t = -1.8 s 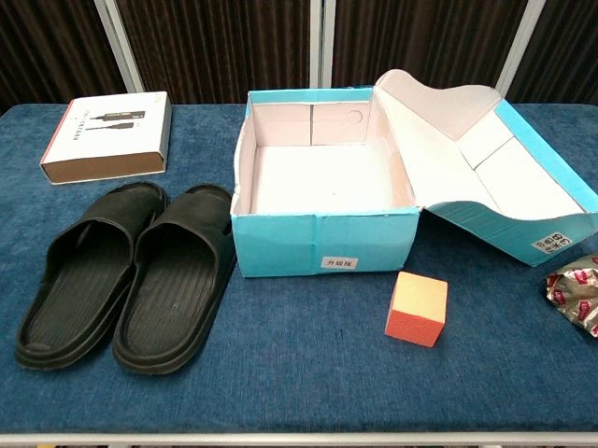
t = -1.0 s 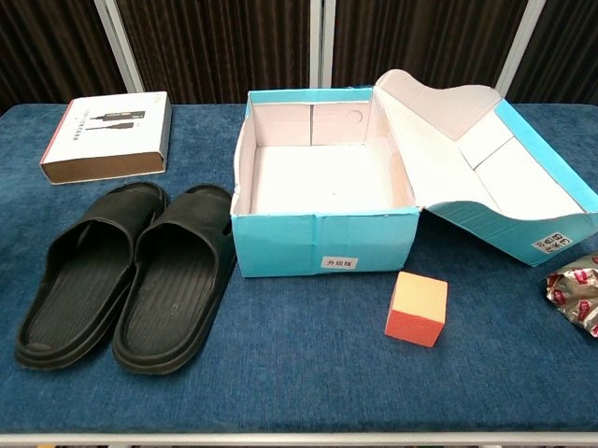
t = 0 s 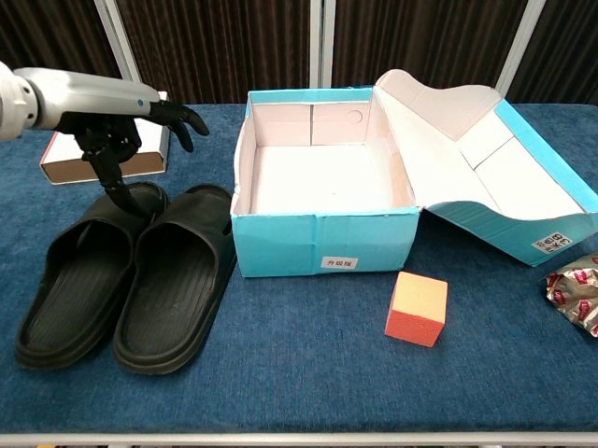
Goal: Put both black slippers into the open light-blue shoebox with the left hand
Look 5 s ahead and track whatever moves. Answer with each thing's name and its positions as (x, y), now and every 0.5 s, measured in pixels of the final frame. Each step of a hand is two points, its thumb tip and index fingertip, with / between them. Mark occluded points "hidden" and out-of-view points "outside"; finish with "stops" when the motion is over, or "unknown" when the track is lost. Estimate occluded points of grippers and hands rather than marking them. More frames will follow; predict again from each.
black slipper: (175, 278) (175, 278) (175, 278) (175, 278) (178, 277) (163, 238) (125, 182) (213, 115) (295, 67) (346, 97) (353, 124)
black slipper: (90, 274) (90, 274) (90, 274) (90, 274) (90, 274) (81, 269) (69, 261) (81, 265) (91, 269) stops
five-fingered robot hand: (149, 216)/(192, 150) (162, 226)/(199, 170) (155, 226)/(194, 185) (160, 231)/(190, 195) (166, 235)/(190, 198) (143, 196)/(167, 152) (90, 134)/(114, 91) (179, 79)/(197, 41) (263, 42)/(275, 5) (312, 76)/(320, 33) (318, 107)/(324, 67)

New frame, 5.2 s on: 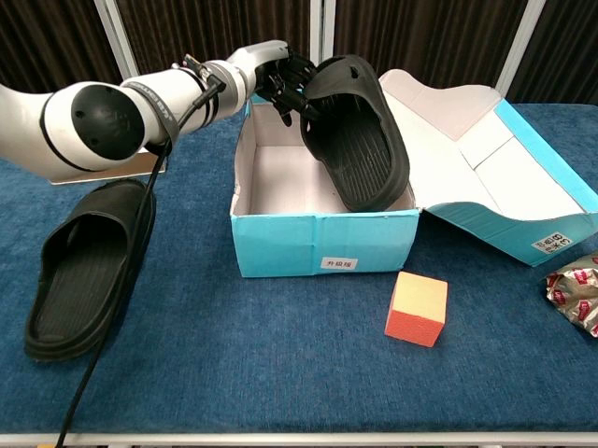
black slipper: (356, 133) (363, 157) (355, 173) (350, 179) stops
black slipper: (91, 269) (91, 269) (91, 269) (91, 269) (91, 269) (91, 269) (91, 269) (91, 269) (88, 273) (77, 273) (100, 218)
five-fingered robot hand: (320, 118)/(325, 79) (326, 147)/(331, 105) (321, 168)/(328, 127) (322, 174)/(325, 129) (326, 154)/(326, 101) (243, 90)/(230, 45) (93, 155)/(115, 92) (89, 213)/(124, 152) (94, 228)/(125, 181) (86, 225)/(106, 188) (108, 171)/(119, 139)

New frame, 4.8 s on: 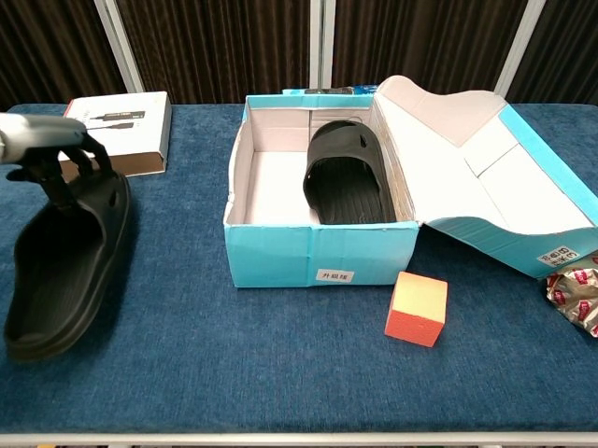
black slipper: (67, 263) (150, 151) (230, 68) (283, 109) (280, 149) (278, 170) (287, 168) (287, 168) (287, 168) (284, 171) (279, 175)
five-fingered robot hand: (78, 216)/(91, 178) (154, 105)/(161, 79) (226, 25)/(228, 3) (267, 69)/(269, 28) (264, 119)/(272, 75) (267, 149)/(272, 107) (268, 161)/(280, 77) (274, 102)/(287, 68) (288, 82)/(298, 77) (299, 116)/(305, 106) (291, 125)/(297, 114)

